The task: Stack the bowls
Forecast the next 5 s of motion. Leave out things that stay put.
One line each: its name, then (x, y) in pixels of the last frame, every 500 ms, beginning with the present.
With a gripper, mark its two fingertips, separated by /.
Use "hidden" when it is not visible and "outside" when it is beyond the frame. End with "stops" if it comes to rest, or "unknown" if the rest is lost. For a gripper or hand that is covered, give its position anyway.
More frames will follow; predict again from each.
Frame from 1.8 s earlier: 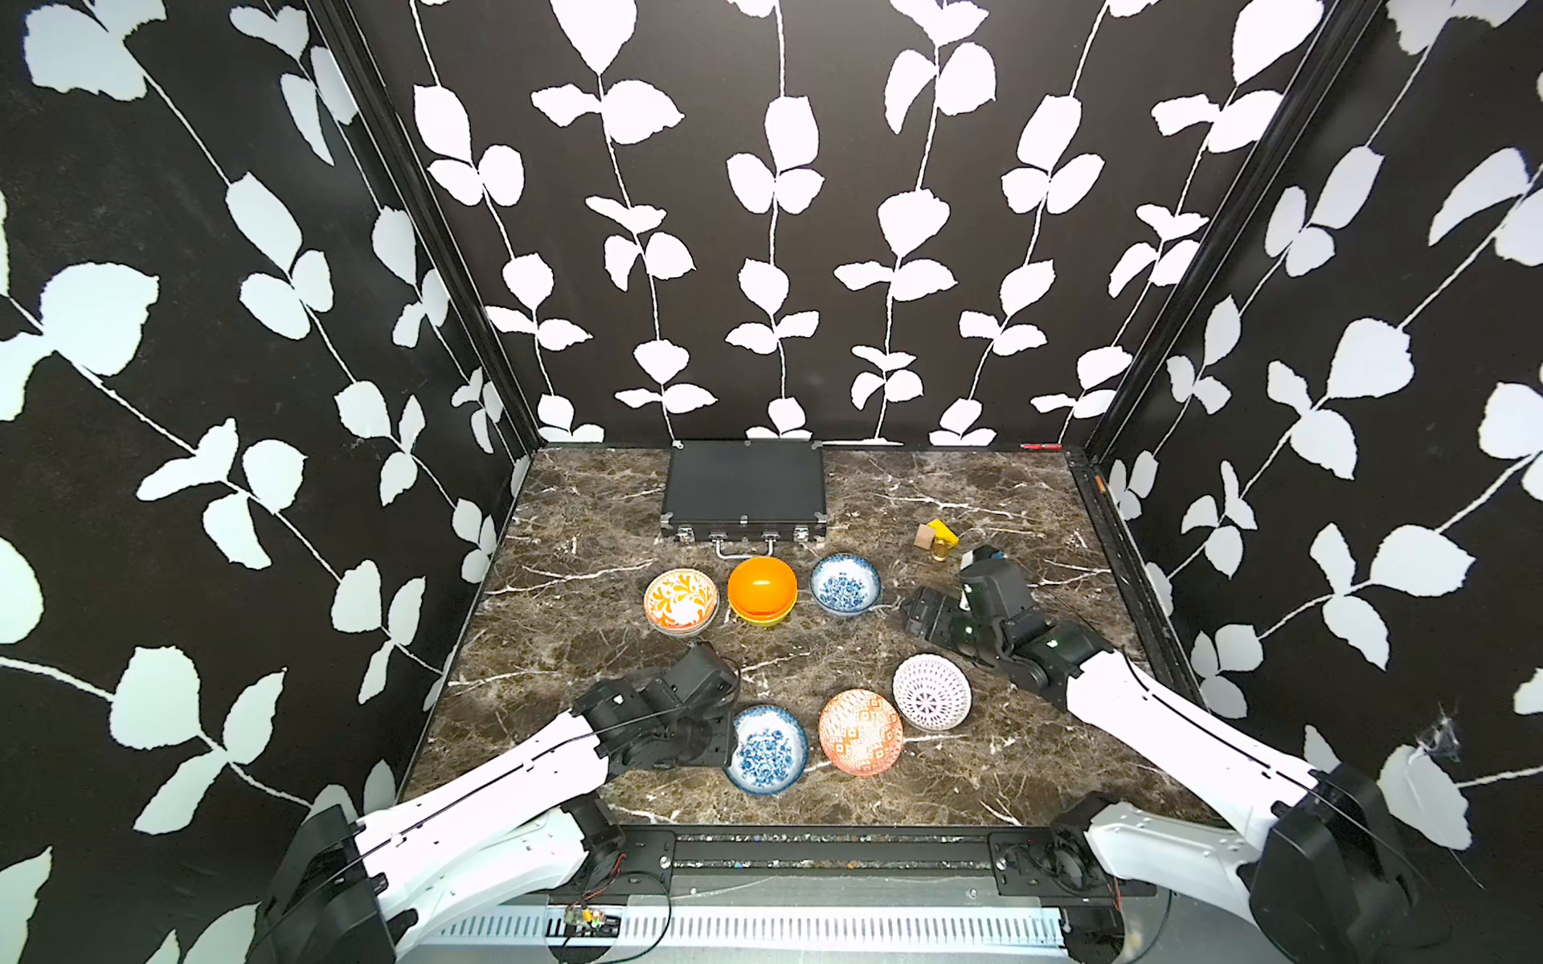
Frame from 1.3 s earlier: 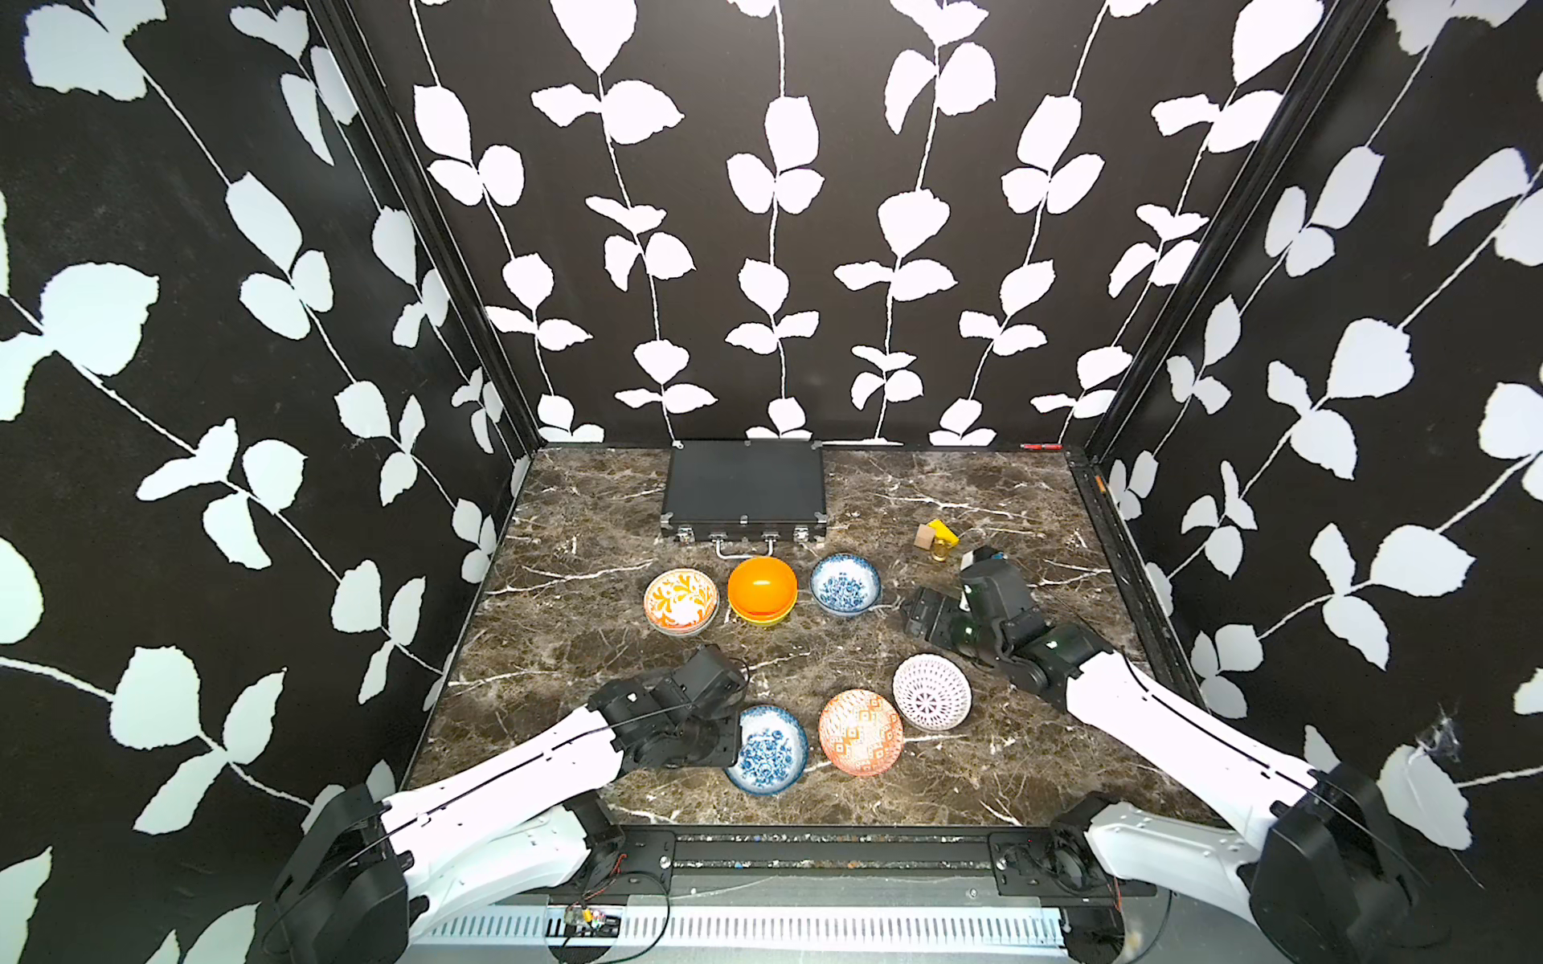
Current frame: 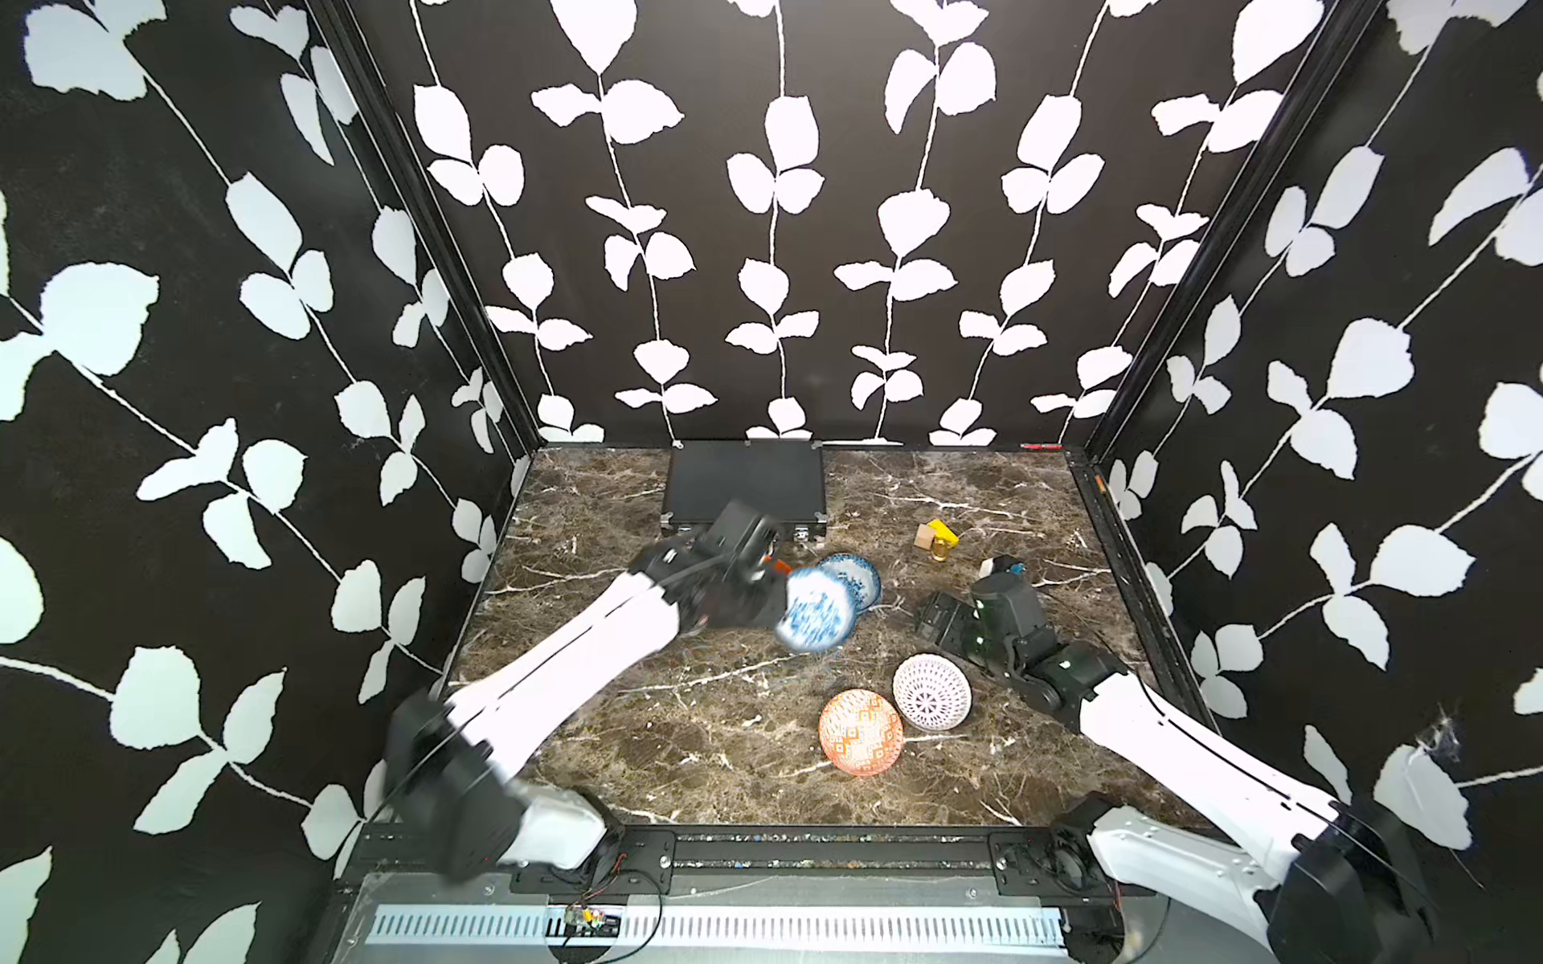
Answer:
blue floral bowl: (813, 610) (840, 579) stops
robot's left gripper: (777, 608)/(777, 608) (825, 553)/(825, 553) (816, 564)/(817, 564) (816, 566)/(817, 566) (814, 567)/(814, 567) (816, 569)/(817, 569) (807, 570)/(829, 571) (803, 564)/(836, 565) (750, 559)/(802, 563) (678, 626)/(740, 639) (660, 641)/(722, 657)
robot's right gripper: (916, 606)/(965, 631) (918, 605)/(967, 630) (918, 604)/(966, 629) (918, 603)/(966, 628) (917, 602)/(965, 627) (917, 602)/(965, 627) (917, 602)/(965, 627) (917, 603)/(965, 627) (933, 640)/(983, 665) (946, 702)/(981, 717) (951, 704)/(967, 711)

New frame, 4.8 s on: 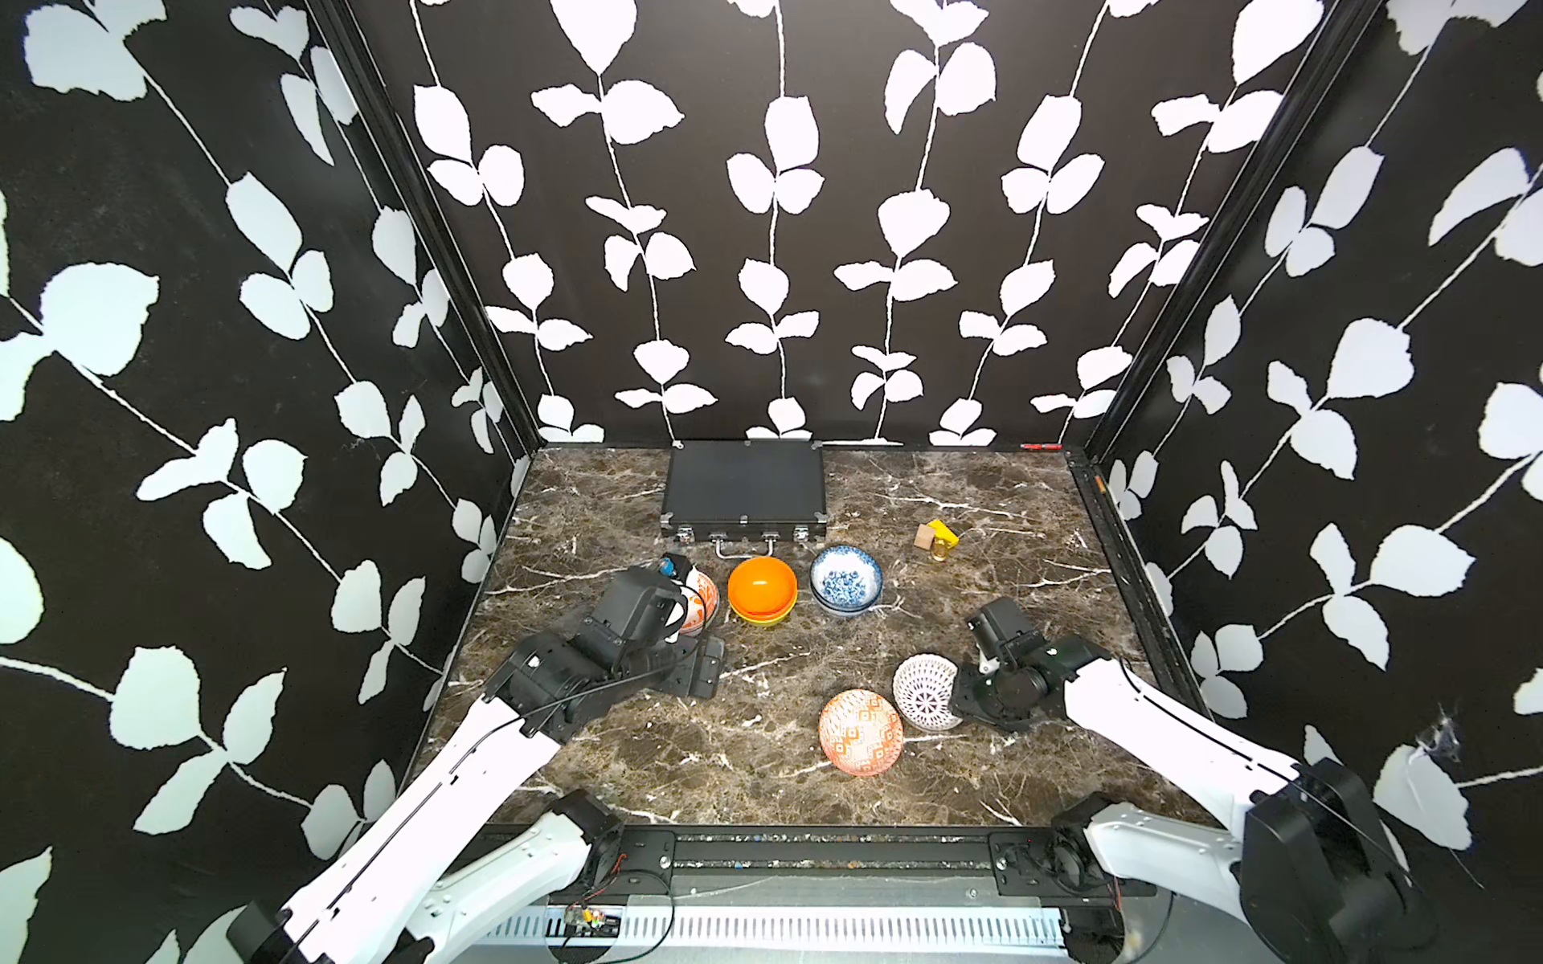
white bowl with dark pattern: (931, 692) (928, 679) (932, 638) (926, 601) (919, 595) stops
robot's right gripper: (949, 705)/(970, 714) (957, 697)/(960, 699) (963, 648)/(966, 650) (948, 610)/(950, 612) (941, 609)/(944, 611) (940, 602)/(942, 603) (931, 594)/(951, 608) (940, 584)/(969, 602) (890, 688)/(927, 696) (879, 723)/(904, 727) (890, 720)/(892, 721)

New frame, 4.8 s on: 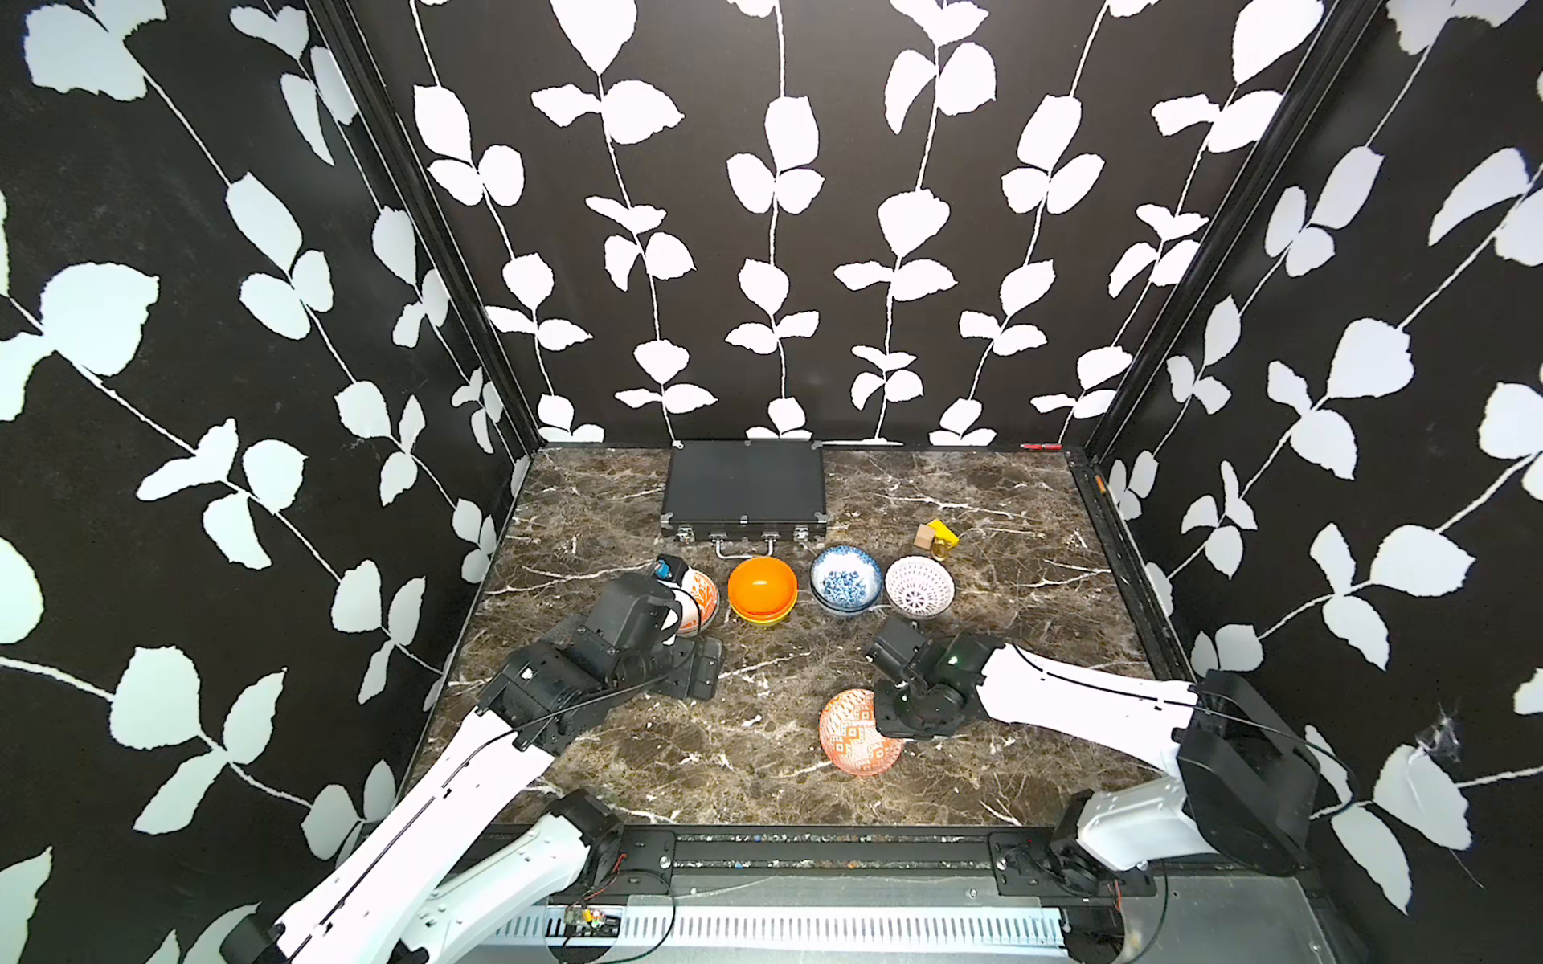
red patterned bowl: (861, 730) (882, 706) (933, 624) (929, 582) stops
robot's right gripper: (886, 724)/(895, 726) (915, 710)/(917, 710) (962, 637)/(963, 638) (956, 584)/(957, 585) (947, 583)/(948, 584) stops

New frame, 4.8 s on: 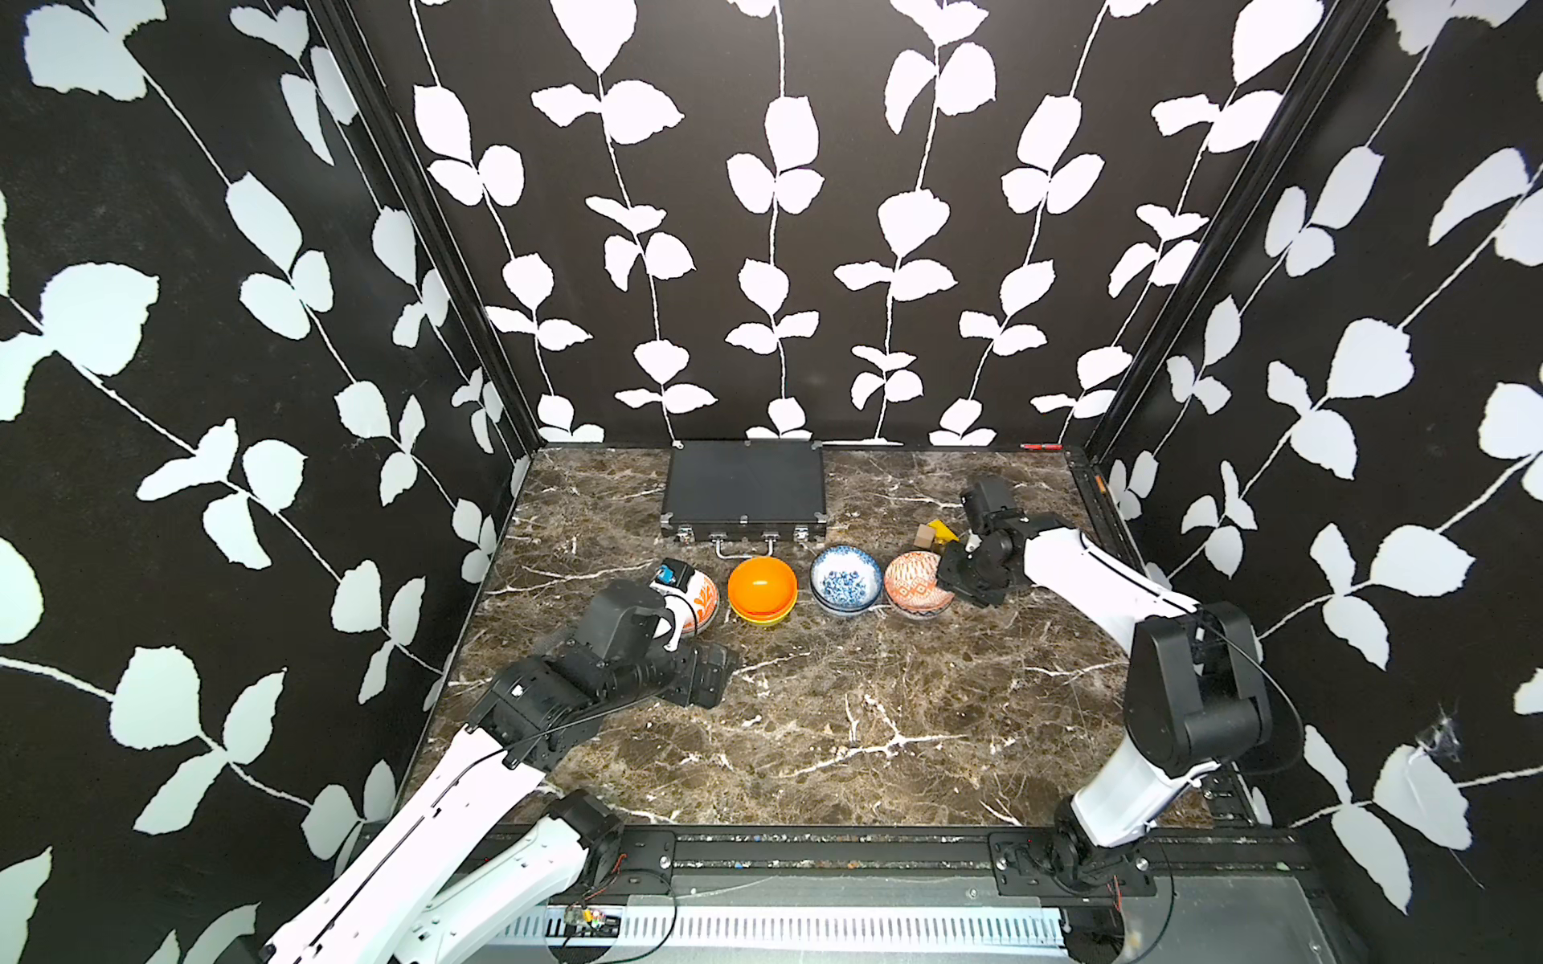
robot's left gripper: (676, 636)/(735, 656) (675, 636)/(735, 656) (675, 636)/(735, 656) (675, 636)/(735, 656) (674, 636)/(734, 656) (674, 636)/(734, 656) (669, 629)/(730, 646) (623, 591)/(688, 597) (582, 590)/(644, 592) (574, 589)/(634, 589) (604, 569)/(661, 574)
robot's right gripper: (937, 583)/(955, 592) (949, 590)/(957, 594) (951, 591)/(952, 592) (947, 591)/(947, 591) (943, 590)/(943, 590) (932, 587)/(954, 602) (953, 559)/(1003, 589) (1033, 590)/(1099, 611) (1012, 592)/(1075, 602) (1004, 586)/(1065, 591) (999, 580)/(1060, 584)

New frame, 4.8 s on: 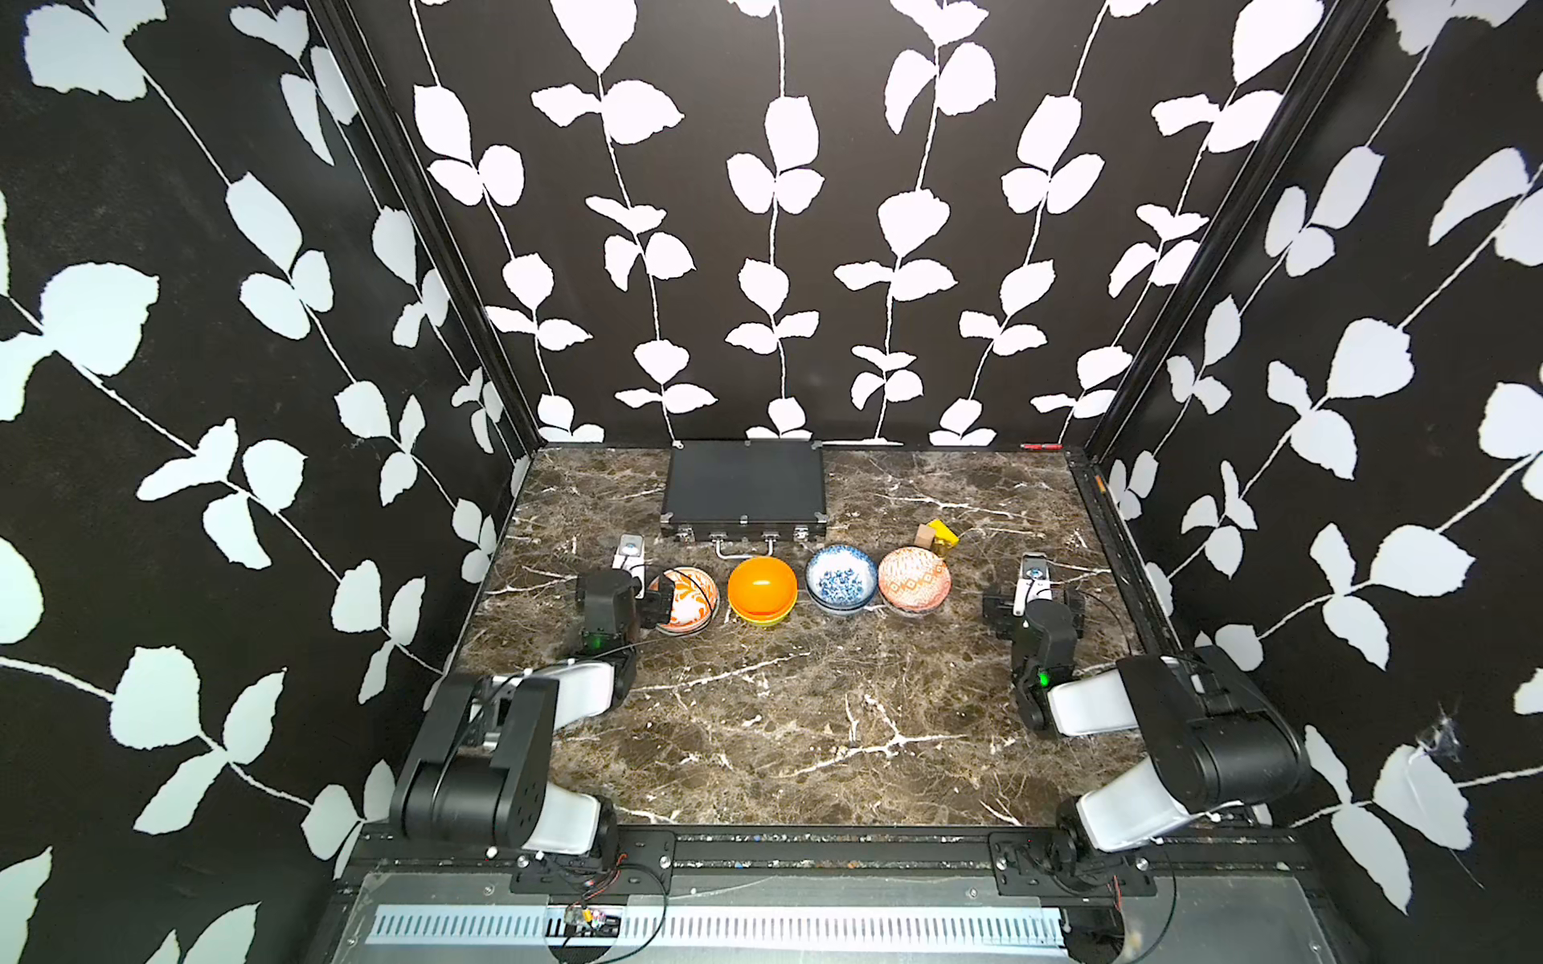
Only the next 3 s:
robot's left gripper: (600, 571)/(657, 577) (604, 566)/(660, 571) (600, 570)/(657, 574) (566, 568)/(628, 562) (584, 575)/(642, 573) (597, 568)/(654, 571) (599, 568)/(656, 571)

